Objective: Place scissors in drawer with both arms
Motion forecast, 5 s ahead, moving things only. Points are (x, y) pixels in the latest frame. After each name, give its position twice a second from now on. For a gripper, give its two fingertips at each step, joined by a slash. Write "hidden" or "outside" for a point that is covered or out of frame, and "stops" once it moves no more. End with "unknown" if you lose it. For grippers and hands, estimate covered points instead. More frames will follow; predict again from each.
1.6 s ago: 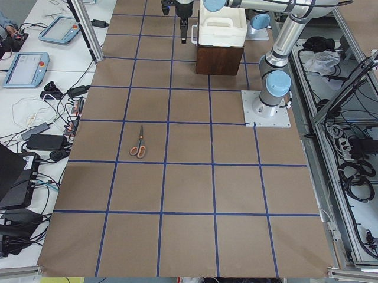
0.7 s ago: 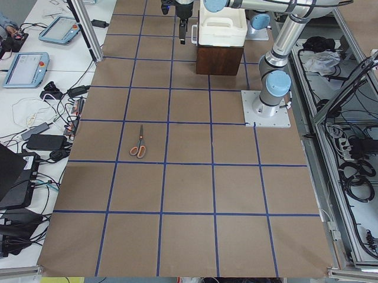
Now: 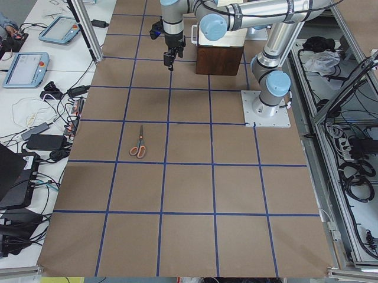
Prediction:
robot's left gripper: (167, 82)/(179, 71) (150, 106)/(168, 102) (137, 121)/(154, 124) (139, 135)/(156, 137) (138, 138)/(154, 140) (134, 139)/(151, 141) (131, 141)/(148, 142) (132, 140)/(148, 143) (133, 141)/(149, 143) (135, 142)/(148, 144) (137, 143)/(144, 144)
robot's right gripper: (172, 4)/outside (171, 20)/(183, 15) (172, 31)/(185, 26) (174, 34)/(187, 31) (177, 36)/(190, 33) (179, 38)/(191, 34) (181, 37)/(193, 33) (182, 37)/(194, 32) (184, 37)/(196, 32) (184, 39)/(197, 34) (185, 41)/(197, 35)

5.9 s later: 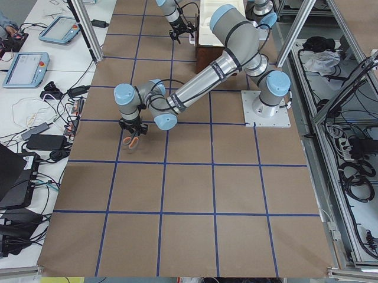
orange-handled scissors: (132, 137) (134, 123) (136, 110) (139, 97) (145, 85) (151, 72) stops
wooden drawer with white handle: (207, 38) (204, 38) (201, 38) (198, 38) (195, 38) (192, 38) (190, 38) (188, 38) (187, 38) stops
robot's left gripper: (134, 132)/(140, 134) (134, 118)/(140, 120) (136, 107)/(143, 109) (140, 93)/(147, 95) (147, 75)/(154, 76) (152, 68)/(159, 69) stops
robot's right gripper: (182, 44)/(194, 38) (177, 43)/(190, 38) (173, 43)/(186, 38) (169, 44)/(182, 39) (167, 43)/(180, 38) (165, 42)/(178, 37) (162, 42)/(174, 38) (160, 42)/(173, 38) (158, 43)/(171, 39) stops

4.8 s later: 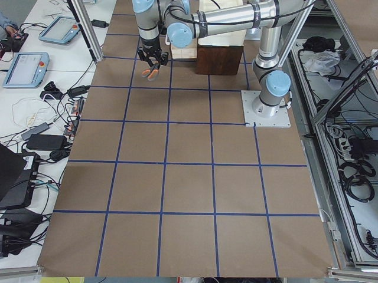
orange-handled scissors: (152, 70) (152, 70) (152, 70) (153, 68) (155, 64) (165, 51) (176, 38) (182, 32) stops
robot's left gripper: (153, 68)/(159, 70) (153, 68)/(160, 70) (153, 68)/(160, 70) (153, 68)/(160, 70) (155, 63)/(162, 64) (169, 40)/(175, 41) (180, 32)/(186, 32) (180, 31)/(186, 31) (179, 31)/(185, 31) (181, 32)/(187, 32) (183, 34)/(188, 34)
robot's right gripper: (157, 43)/(170, 38) (156, 43)/(169, 38) (155, 41)/(168, 36) (157, 25)/(170, 20) (161, 7)/(172, 0) outside outside outside outside stops

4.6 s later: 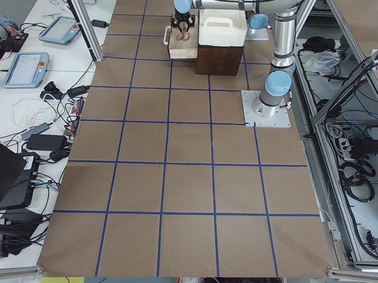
orange-handled scissors: (183, 33) (183, 34) (184, 35) (183, 37) (183, 39) (183, 41) stops
robot's left gripper: (182, 33)/(187, 33) (183, 35)/(189, 34) (181, 35)/(187, 35) (181, 37)/(186, 37) (182, 39)/(188, 39) (182, 41)/(187, 41) (182, 42)/(187, 41) (180, 41)/(190, 40) (177, 29)/(191, 28) (170, 17)/(186, 14) (169, 31)/(180, 22)

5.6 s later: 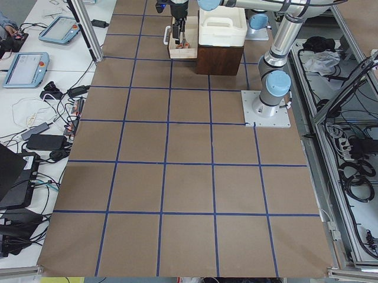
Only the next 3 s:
robot's left gripper: (180, 45)/(183, 34) (186, 44)/(186, 32) (187, 43)/(187, 31) (184, 42)/(184, 30) stops

